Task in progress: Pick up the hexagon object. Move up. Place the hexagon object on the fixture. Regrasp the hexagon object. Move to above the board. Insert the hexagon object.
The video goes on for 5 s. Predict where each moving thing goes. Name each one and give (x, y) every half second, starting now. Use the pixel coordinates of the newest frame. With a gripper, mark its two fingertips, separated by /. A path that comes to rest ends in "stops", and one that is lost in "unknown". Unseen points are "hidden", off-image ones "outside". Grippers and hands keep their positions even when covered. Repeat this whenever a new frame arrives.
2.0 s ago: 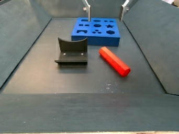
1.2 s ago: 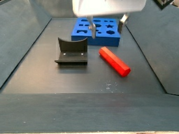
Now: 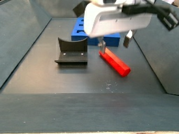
red hexagonal peg: (114, 62) (114, 62) (114, 62) (114, 62) (114, 62) (114, 62) (114, 63) (114, 62) (116, 54) (119, 42) (122, 28)
gripper: (104, 51)/(124, 47) (102, 58)/(120, 53) (102, 68)/(119, 62) (105, 62)/(122, 57) (107, 65)/(118, 63) (108, 65)/(116, 63) (108, 66)/(116, 64) (108, 65)/(116, 63) (110, 57)/(118, 54) (111, 47)/(119, 46) (113, 34)/(123, 32)

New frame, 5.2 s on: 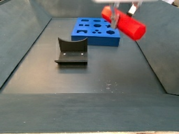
red hexagonal peg: (123, 23) (112, 18) (101, 13) (90, 11) (80, 12) (78, 16) (75, 20) (73, 24) (73, 39) (73, 42) (72, 42)
gripper: (115, 27)/(125, 26) (104, 18)/(115, 19) (93, 15)/(104, 15) (84, 13)/(95, 14) (75, 14)/(86, 15) (67, 13)/(78, 14) (66, 12)/(77, 12) (67, 22)/(78, 21) (68, 39)/(77, 39) (68, 44)/(76, 44) (61, 40)/(81, 40)

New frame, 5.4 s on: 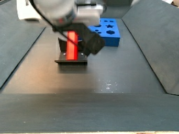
gripper: (59, 29)/(80, 28) (56, 13)/(79, 12) outside outside outside outside outside outside outside (61, 17)/(83, 16) (62, 31)/(82, 30)

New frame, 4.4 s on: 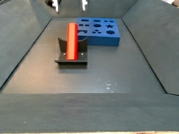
red hexagonal peg: (72, 41) (72, 41) (71, 39) (68, 23) (67, 10) (70, 3) hidden hidden hidden (103, 0) (106, 1)
gripper: (61, 14)/(83, 13) (62, 28)/(82, 28) (67, 32)/(76, 31) (63, 15)/(73, 14) outside outside outside outside outside outside outside

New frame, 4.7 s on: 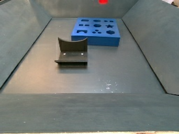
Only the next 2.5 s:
red hexagonal peg: (103, 0) (108, 2) (110, 3) (111, 7) (111, 11) (111, 17)
gripper: outside outside outside outside (109, 3)/(118, 4) (107, 9)/(115, 10)

